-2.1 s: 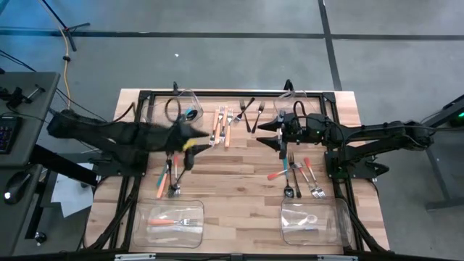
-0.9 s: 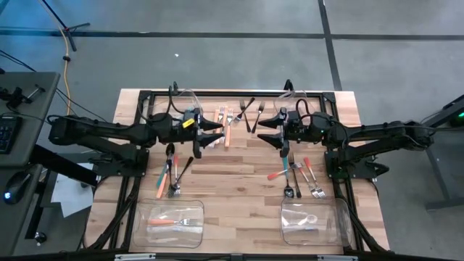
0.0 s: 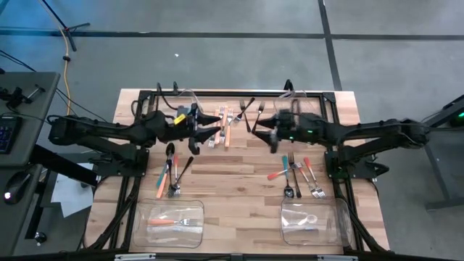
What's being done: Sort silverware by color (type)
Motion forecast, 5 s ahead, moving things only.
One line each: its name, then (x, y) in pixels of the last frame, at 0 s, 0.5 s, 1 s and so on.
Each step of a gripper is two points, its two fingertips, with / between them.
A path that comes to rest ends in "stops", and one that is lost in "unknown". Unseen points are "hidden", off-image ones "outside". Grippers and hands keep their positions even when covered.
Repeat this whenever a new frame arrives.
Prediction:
orange-handled fork: (228, 128) (228, 128) (228, 128) (228, 128) hidden hidden (251, 112) (246, 108) (241, 110) (235, 115) (231, 119)
robot's left gripper: (221, 119)/(221, 127) (211, 108)/(211, 117) (207, 106)/(207, 114) (207, 106)/(207, 115) (207, 106)/(207, 115) (207, 106)/(207, 115) (208, 107)/(209, 116) (218, 118)/(218, 126) (224, 121)/(224, 128) (234, 124)/(234, 131) (240, 124)/(240, 130)
robot's right gripper: (251, 133)/(254, 124) (226, 134)/(234, 129) (223, 144)/(232, 139) (228, 145)/(237, 140) (237, 145)/(239, 144) (251, 134)/(252, 132) (265, 138)/(266, 136) (250, 127)/(250, 126) (245, 136)/(245, 134) (238, 140)/(239, 138) (237, 141)/(238, 140)

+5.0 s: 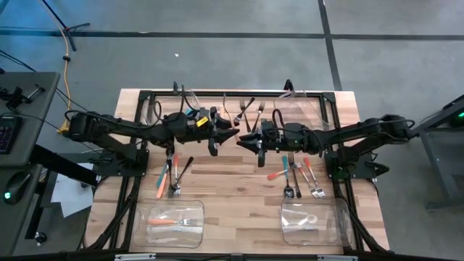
orange-handled fork: (231, 119) (228, 122) (217, 124) (199, 132) (199, 131) (198, 133) (197, 136) (182, 173) (166, 223) (171, 231) (174, 230)
robot's left gripper: (239, 125)/(240, 130) (238, 126)/(238, 128) (225, 127)/(225, 129) (207, 132)/(207, 134) (206, 133)/(206, 135) (207, 134)/(206, 136) (207, 138)/(206, 140) (183, 177)/(182, 179) (164, 219)/(163, 222) (165, 224)/(164, 226) (167, 221)/(166, 226)
robot's right gripper: (237, 141)/(238, 140) (237, 144)/(238, 138) (252, 141)/(255, 130) (260, 129)/(262, 118) (254, 132)/(252, 121) (254, 130)/(254, 129) (254, 130)/(254, 130) (254, 129)/(254, 129) stops

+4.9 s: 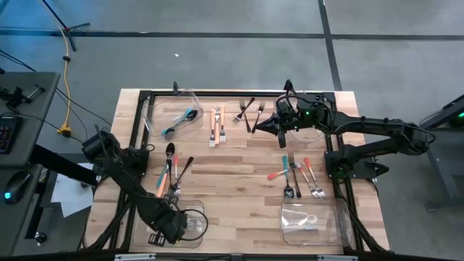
robot's left gripper: (167, 222)/(166, 225) (167, 221)/(166, 227) (164, 203)/(162, 208) (190, 128)/(191, 132) (217, 124)/(218, 127) (221, 127)/(222, 131) (221, 126)/(222, 133) (221, 127)/(221, 128) stops
robot's right gripper: (256, 127)/(256, 127) (256, 127)/(256, 127) (256, 127)/(256, 127) (256, 127)/(256, 127) (255, 124)/(255, 124) (255, 125)/(255, 125) (255, 124)/(255, 124) (255, 124)/(255, 124) (255, 124)/(255, 124) (281, 150)/(281, 142) (290, 170)/(288, 162)

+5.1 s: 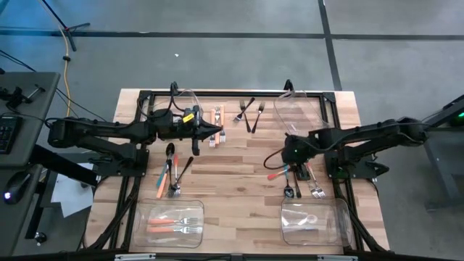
red-handled fork: (284, 171) (284, 171) (284, 171) (284, 171) (282, 165) (269, 154) (250, 142) (239, 130) (254, 112) (285, 103) (291, 107)
robot's right gripper: (287, 171)/(285, 163) (289, 174)/(288, 167) (290, 174)/(289, 168) (289, 171)/(289, 170) (288, 167)/(288, 167) (260, 166)/(260, 166) (237, 141)/(237, 141) (236, 138)/(236, 138) (252, 117)/(252, 117) (290, 105)/(290, 105) (300, 119)/(300, 119)

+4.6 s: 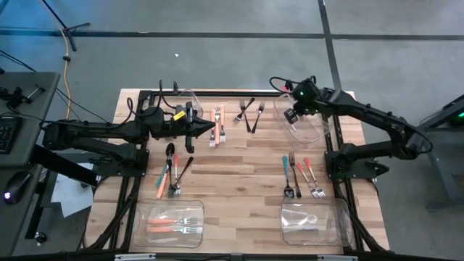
red-handled fork: (292, 102) (291, 108) (290, 115) (289, 121) (290, 121) (290, 121) (290, 121) (290, 121) (290, 121) hidden hidden
robot's right gripper: (295, 109)/(295, 109) (299, 121)/(299, 121) (296, 125)/(296, 125) (294, 125)/(294, 125) (292, 126)/(296, 124) (292, 127)/(297, 123) (298, 114)/(304, 110) (296, 92)/(301, 89) (280, 101)/(282, 97) (264, 126)/(265, 118) (252, 124)/(252, 123)

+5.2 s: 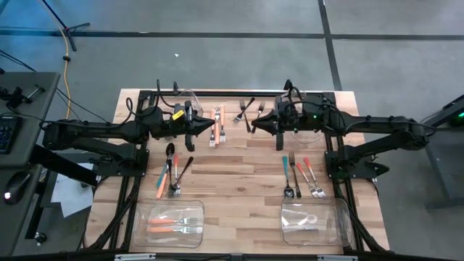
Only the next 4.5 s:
black spoon: (181, 176) (181, 176) (181, 176) (181, 176) (181, 176) (180, 176) (179, 176) (191, 158) (206, 136) (222, 115)
robot's left gripper: (215, 121)/(215, 121) (215, 121)/(215, 122) (186, 136)/(190, 141) (182, 157)/(186, 162) (181, 165)/(186, 171) (181, 167)/(186, 172) (185, 171)/(185, 172) (186, 174)/(186, 174) (210, 137)/(210, 137) (222, 107)/(222, 107)

